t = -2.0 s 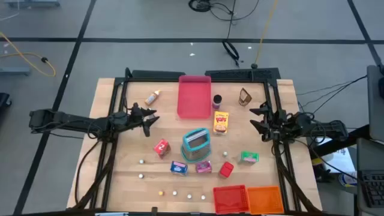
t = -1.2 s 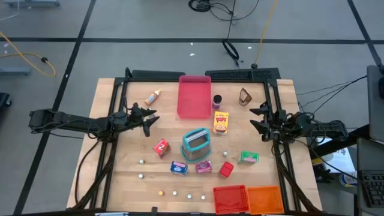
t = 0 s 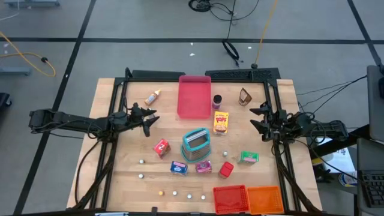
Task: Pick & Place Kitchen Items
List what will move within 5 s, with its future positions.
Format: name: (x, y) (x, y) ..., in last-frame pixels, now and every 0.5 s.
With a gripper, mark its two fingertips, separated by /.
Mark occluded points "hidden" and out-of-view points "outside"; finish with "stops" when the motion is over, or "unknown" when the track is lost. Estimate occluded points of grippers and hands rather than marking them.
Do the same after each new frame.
robot's right gripper: (246, 123)/(246, 113) (247, 120)/(247, 110) (247, 131)/(244, 122) (245, 147)/(242, 138) (249, 166)/(245, 158) (248, 172)/(246, 165) (248, 162)/(248, 152) (250, 158)/(250, 148) (250, 159)/(250, 149) (253, 156)/(253, 154) (250, 149)/(250, 149)

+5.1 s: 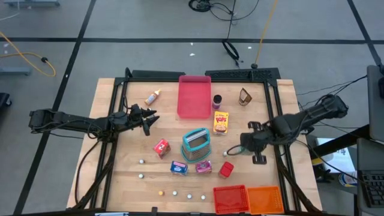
green carton: (247, 149) (224, 116) (215, 96) (208, 79) (203, 77) (205, 76) (206, 77) (199, 80) (194, 82) stops
robot's left gripper: (157, 112)/(160, 117) (157, 112)/(160, 117) (157, 111)/(160, 116) (157, 110)/(160, 115) (157, 110)/(160, 115) (157, 110)/(159, 115) (157, 110)/(159, 115) (157, 110)/(159, 115) (157, 110)/(159, 115) (152, 108)/(156, 113) (144, 105)/(149, 110)
robot's right gripper: (248, 146)/(248, 146) (232, 115)/(232, 115) (216, 95)/(216, 95) (212, 78)/(212, 78) (208, 76)/(208, 76) (209, 74)/(209, 74) (210, 76)/(210, 75) (208, 78)/(210, 73) (208, 77)/(210, 71) (211, 78)/(213, 72) (210, 80)/(212, 74)

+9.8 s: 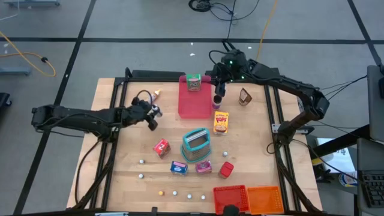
small blue and white bottle: (157, 111) (166, 103) (176, 107) (186, 110) (190, 111) (191, 110) (194, 112) (207, 136) (223, 157) (233, 177) (232, 191)
robot's left gripper: (157, 106)/(160, 110) (166, 99)/(169, 104) (180, 102)/(182, 108) (190, 106)/(192, 112) (193, 106)/(195, 112) (193, 106)/(195, 112) (186, 102)/(188, 111) (174, 101)/(178, 110) (175, 105)/(179, 114) (177, 110)/(181, 118) (178, 112)/(182, 120)
robot's right gripper: (207, 83)/(209, 76) (199, 108)/(197, 101) (195, 113)/(193, 106) (192, 115)/(190, 108) (191, 118)/(189, 111) (191, 116)/(190, 112) (193, 118)/(192, 114) (207, 142)/(204, 138) (222, 160)/(220, 156) (232, 182)/(230, 177) (228, 197)/(226, 192)

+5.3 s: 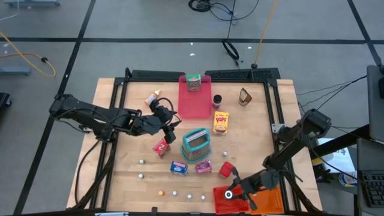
small blue and white bottle: (228, 194) (221, 197) stops
robot's left gripper: (178, 112)/(182, 120) (178, 112)/(182, 120) (178, 112)/(182, 120) (178, 112)/(182, 120) (178, 112)/(182, 120) (178, 116)/(182, 125) (178, 120)/(181, 129) stops
robot's right gripper: (226, 200)/(223, 195) (219, 202)/(217, 198) (217, 200)/(215, 196) (218, 201)/(215, 194) (218, 202)/(215, 194) (220, 201)/(217, 193) (224, 191)/(221, 183) (225, 167)/(225, 158) (221, 142)/(225, 135) (224, 126)/(230, 122) (226, 120)/(232, 117)

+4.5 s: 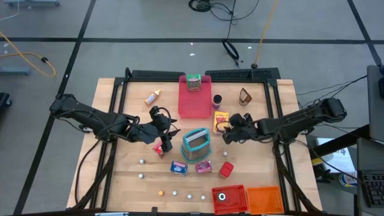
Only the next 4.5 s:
yellow Pops cereal box: (221, 123) (221, 123) (220, 122) (219, 121) (218, 121) (217, 121) (218, 123) (217, 124) (220, 115) (219, 104)
robot's left gripper: (178, 121)/(181, 129) (178, 121)/(181, 129) (178, 121)/(181, 129) (178, 121)/(181, 130) (178, 121)/(182, 130) (178, 121)/(182, 130) (178, 121)/(182, 130) (178, 121)/(182, 130) (178, 112)/(183, 120) (186, 97)/(191, 104)
robot's right gripper: (224, 126)/(230, 122) (226, 120)/(232, 117) (224, 119)/(229, 118) (223, 119)/(228, 118) (222, 116)/(226, 116) (222, 118)/(225, 117) (221, 118)/(222, 118) (220, 118)/(220, 118) (224, 109)/(224, 109) (226, 98)/(226, 98)

